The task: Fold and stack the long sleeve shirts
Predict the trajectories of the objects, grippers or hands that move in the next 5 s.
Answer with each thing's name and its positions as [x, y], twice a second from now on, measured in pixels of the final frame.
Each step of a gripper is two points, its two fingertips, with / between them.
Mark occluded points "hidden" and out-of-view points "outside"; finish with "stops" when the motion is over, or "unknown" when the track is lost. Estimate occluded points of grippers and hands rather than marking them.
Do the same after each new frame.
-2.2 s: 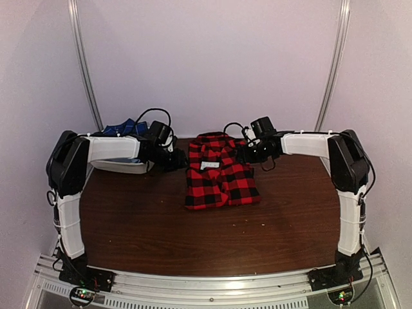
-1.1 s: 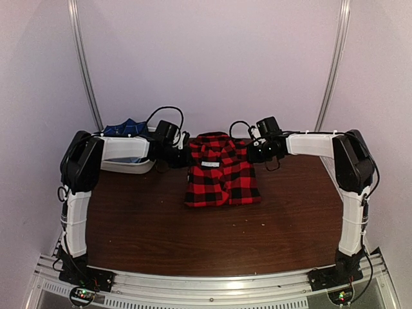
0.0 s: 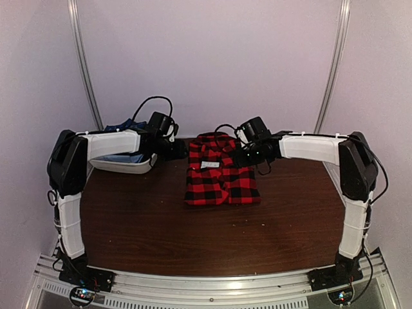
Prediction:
red and black plaid shirt: [221, 170] [221, 170] [221, 170] [221, 171] [221, 171] [221, 171] [222, 176] [223, 187] [224, 184] [225, 172] [226, 196]
robot's left gripper: [179, 157]/[189, 155] [193, 190]/[200, 189] [187, 190]/[196, 188] [188, 204]/[194, 203] [182, 208]/[189, 207] [184, 208]/[191, 206] [189, 206]/[190, 206] [187, 223]/[187, 223] [188, 208]/[188, 208] [200, 154]/[200, 154] [197, 181]/[197, 181]
robot's right gripper: [234, 161]/[246, 159] [235, 184]/[249, 181] [244, 181]/[260, 178] [252, 192]/[264, 191] [254, 199]/[263, 198] [253, 200]/[259, 199] [258, 201]/[258, 201] [265, 213]/[265, 213] [265, 200]/[265, 200] [251, 153]/[251, 153] [259, 182]/[259, 182]

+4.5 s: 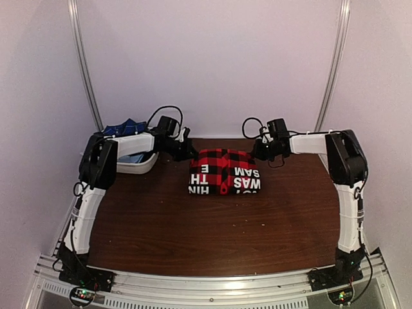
red and black plaid shirt: [225, 171] [227, 199] [227, 202] [222, 196] [220, 194] [220, 194] [221, 192] [219, 192] stops
robot's left gripper: [199, 156]/[199, 156] [197, 183]/[197, 182] [189, 183]/[189, 183] [179, 175]/[185, 173] [186, 175]/[192, 174] [191, 198]/[195, 198] [189, 201]/[192, 201] [195, 170]/[198, 170] [186, 178]/[189, 177] [181, 173]/[187, 171] [173, 193]/[185, 189]
robot's right gripper: [251, 154]/[251, 154] [260, 185]/[260, 185] [261, 177]/[261, 177] [251, 166]/[261, 167] [226, 171]/[240, 168] [212, 177]/[225, 174] [216, 170]/[231, 167] [233, 177]/[246, 174] [240, 199]/[251, 196] [238, 208]/[250, 206] [243, 201]/[256, 200]

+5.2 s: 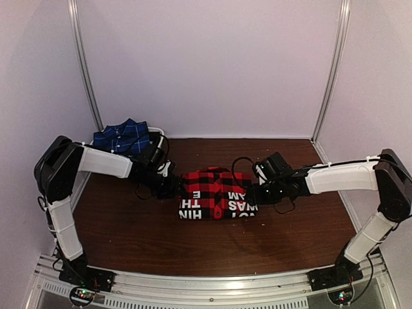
red and black plaid shirt: [217, 194] [221, 194] [223, 194] [210, 196] [196, 197] [185, 192] [175, 171] [175, 170] [195, 186] [203, 195] [203, 196]
robot's left gripper: [175, 197]/[186, 193] [184, 198]/[191, 196] [193, 199]/[193, 199] [180, 195]/[180, 195] [164, 192]/[164, 192] [162, 175]/[162, 175] [182, 142]/[182, 142] [188, 156]/[189, 156] [216, 172]/[219, 171] [214, 178]/[226, 176] [165, 187]/[177, 185]
robot's right gripper: [245, 199]/[258, 198] [246, 194]/[259, 193] [246, 191]/[259, 191] [242, 187]/[256, 187] [221, 188]/[231, 187] [203, 198]/[210, 197] [164, 190]/[169, 192] [181, 195]/[188, 197] [234, 174]/[244, 180] [248, 185]/[264, 191] [235, 190]/[250, 194]

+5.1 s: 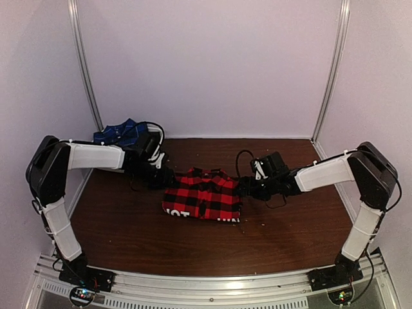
red and black plaid shirt: [203, 196] [203, 196] [210, 196] [214, 195] [217, 195] [232, 186] [261, 167] [277, 159] [280, 158] [284, 158] [285, 158]
robot's left gripper: [165, 188]/[178, 186] [168, 194]/[178, 193] [179, 192]/[183, 191] [173, 187]/[180, 186] [186, 217]/[190, 217] [189, 195]/[196, 194] [185, 192]/[192, 192] [183, 188]/[189, 187] [185, 185]/[191, 184] [182, 180]/[192, 179] [176, 165]/[190, 163]
robot's right gripper: [234, 190]/[249, 194] [230, 191]/[244, 194] [237, 189]/[239, 190] [242, 188]/[243, 188] [244, 188]/[245, 188] [255, 175]/[256, 175] [281, 153]/[282, 153] [299, 150]/[300, 150] [302, 150]/[313, 148] [297, 142]/[317, 141] [280, 141]/[302, 142]

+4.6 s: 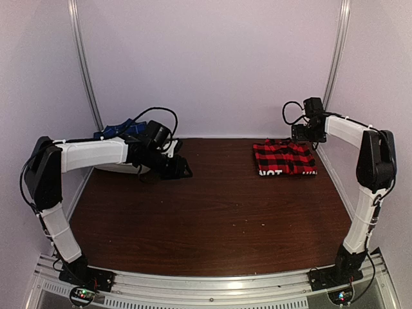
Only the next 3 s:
robot's left gripper: [180, 177]/[192, 175] [174, 166]/[188, 164] [165, 168]/[179, 167] [160, 167]/[174, 166] stops
robot's right gripper: [295, 137]/[316, 137] [270, 146]/[293, 146] [241, 156]/[265, 155] [238, 154]/[261, 155] [240, 146]/[264, 148] stops

